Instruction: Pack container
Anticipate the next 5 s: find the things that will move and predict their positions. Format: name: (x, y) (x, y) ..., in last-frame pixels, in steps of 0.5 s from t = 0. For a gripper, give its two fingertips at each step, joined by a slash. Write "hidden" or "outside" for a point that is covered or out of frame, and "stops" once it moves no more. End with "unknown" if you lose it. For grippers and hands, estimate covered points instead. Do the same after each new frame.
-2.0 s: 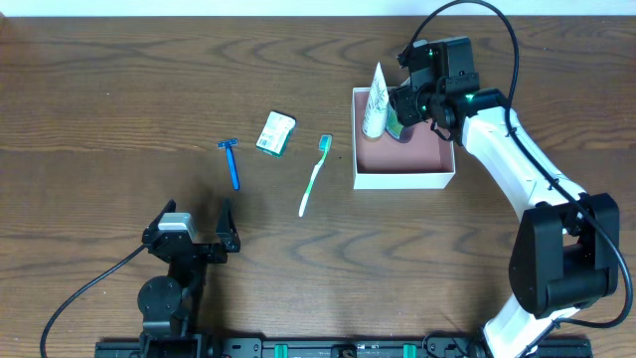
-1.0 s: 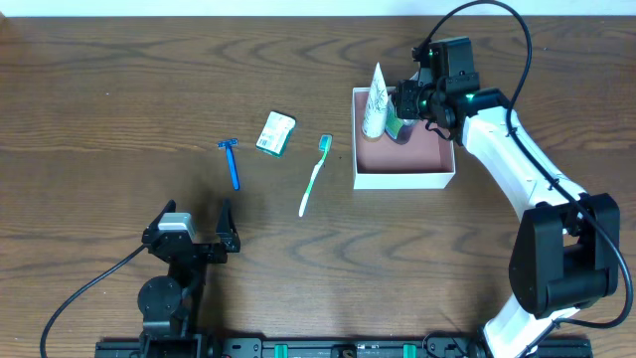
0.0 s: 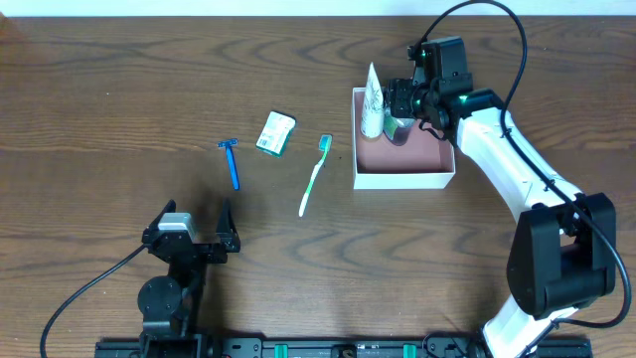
robot's right gripper: (384, 94)/(413, 96) (403, 71)/(440, 72) (506, 78)/(560, 97) (530, 111)/(580, 136) (535, 123)/(581, 148) (531, 124)/(576, 150) (527, 134)/(576, 152) (516, 140)/(567, 146) (513, 142)/(563, 146) (513, 137)/(563, 142) (506, 158)/(555, 159)

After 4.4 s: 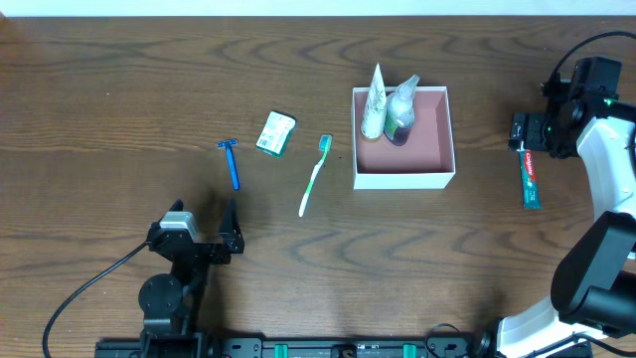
teal toothpaste tube: (529, 176) (529, 176) (529, 176) (529, 176) (529, 176) (529, 176) (529, 174) (521, 148) (469, 117) (425, 148) (416, 148)
robot's right gripper: (513, 137)/(564, 142) (506, 157)/(556, 159) (504, 165)/(553, 165) (511, 168)/(558, 171) (505, 177)/(546, 179) (517, 179)/(540, 180) (524, 180)/(531, 181) (523, 150)/(530, 151) (459, 108)/(469, 107) (435, 106)/(448, 105) (467, 90)/(506, 97)

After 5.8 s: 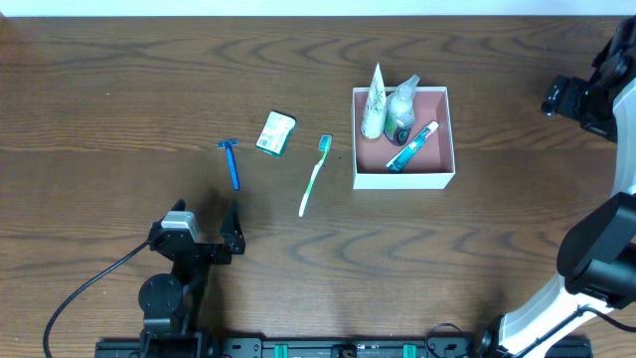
robot's left gripper: (184, 202)/(234, 203) (184, 202)/(234, 203) (184, 202)/(234, 203) (210, 200)/(256, 213) (209, 194)/(257, 207) (208, 164)/(256, 165) (224, 124)/(272, 133) (234, 120)/(276, 134) (251, 120)/(291, 136) (252, 131)/(291, 146) (252, 132)/(291, 146)

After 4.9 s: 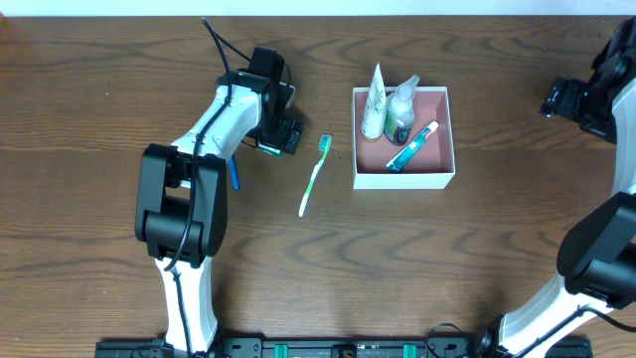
robot's left gripper: (252, 132)/(291, 146) (252, 132)/(291, 147) (252, 138)/(290, 152) (257, 133)/(295, 146) (257, 131)/(295, 144) (261, 135)/(290, 144) (266, 136)/(285, 142) (264, 131)/(283, 137) (258, 89)/(280, 96) (382, 79)/(403, 98) (415, 104)/(431, 120)

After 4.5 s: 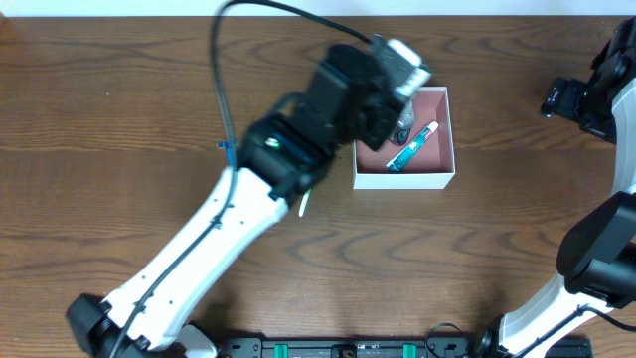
robot's left gripper: (390, 81)/(411, 99) (414, 107)/(430, 122) (408, 117)/(427, 135) (406, 117)/(427, 138) (352, 90)/(392, 124) (261, 130)/(310, 150) (280, 159)/(323, 175) (287, 175)/(328, 189) (285, 173)/(326, 186) (279, 176)/(320, 187) (291, 180)/(310, 185)

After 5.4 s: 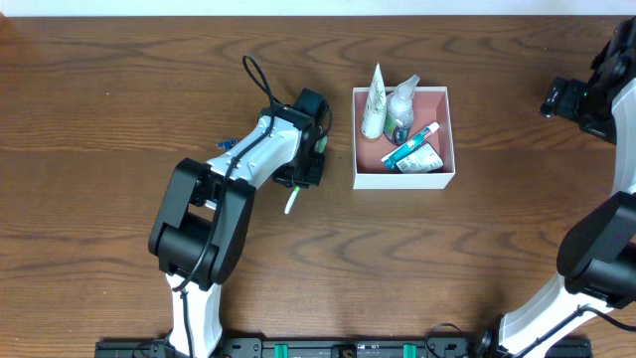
green and white toothbrush: (305, 174) (303, 171) (311, 77) (366, 75) (419, 97) (419, 125) (419, 142) stops
robot's left gripper: (299, 183)/(303, 184) (302, 179)/(303, 180) (309, 90)/(311, 90) (404, 80)/(406, 80) (417, 105)/(419, 106) (412, 112)/(417, 115) (395, 112)/(420, 125) (251, 110)/(300, 124) (203, 159)/(249, 152) (213, 171)/(253, 160) (209, 173)/(248, 160)

